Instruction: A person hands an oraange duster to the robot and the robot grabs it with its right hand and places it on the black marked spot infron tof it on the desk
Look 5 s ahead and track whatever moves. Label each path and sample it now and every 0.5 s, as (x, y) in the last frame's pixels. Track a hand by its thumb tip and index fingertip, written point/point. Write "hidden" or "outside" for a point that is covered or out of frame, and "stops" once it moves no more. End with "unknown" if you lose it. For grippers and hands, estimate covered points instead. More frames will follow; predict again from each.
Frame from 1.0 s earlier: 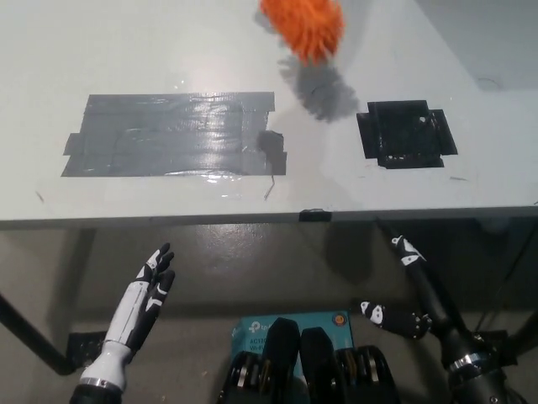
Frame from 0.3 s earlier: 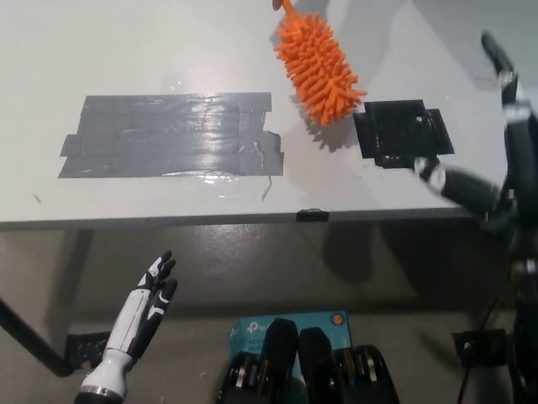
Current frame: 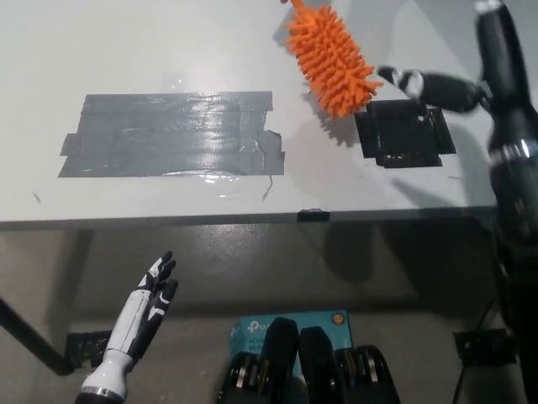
orange duster: (329, 51) (354, 35) (351, 59) (361, 52) (375, 45) (418, 13) (449, 44) (449, 98) (437, 135) stops
left robot hand: (175, 281)/(170, 252) (176, 281)/(171, 252) (177, 278)/(171, 248) (177, 269)/(173, 239) (178, 266)/(174, 236) (177, 263)/(173, 233) (177, 262)/(173, 232) (178, 258)/(174, 228) (179, 255)/(175, 225) (181, 252)/(178, 222) (183, 252)/(180, 223)
right robot hand: (379, 72)/(465, 0) (349, 64)/(385, 0) (324, 100)/(351, 46) (346, 73)/(361, 35) (356, 59)/(372, 29) (398, 15)/(415, 0) (431, 57)/(449, 29) (428, 111)/(442, 74) (400, 133)/(411, 81) (398, 105)/(409, 43) (398, 81)/(430, 7)
human hand: (283, 1)/(294, 0) outside (303, 12)/(313, 0) (308, 10)/(319, 0) outside outside outside outside outside outside outside

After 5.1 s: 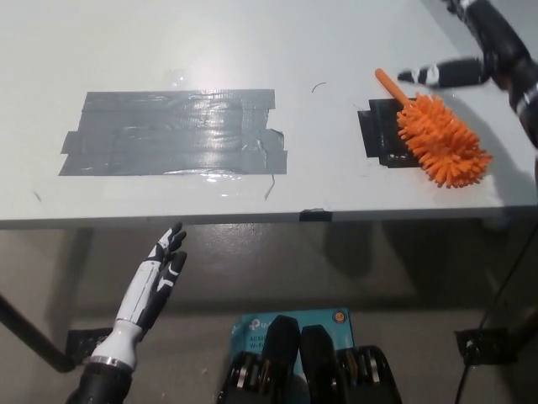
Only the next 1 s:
left robot hand: (183, 252)/(180, 223) (182, 270)/(179, 242) (183, 286)/(179, 259)
right robot hand: (398, 77)/(434, 0) (395, 231)/(425, 127) (376, 312)/(400, 233)

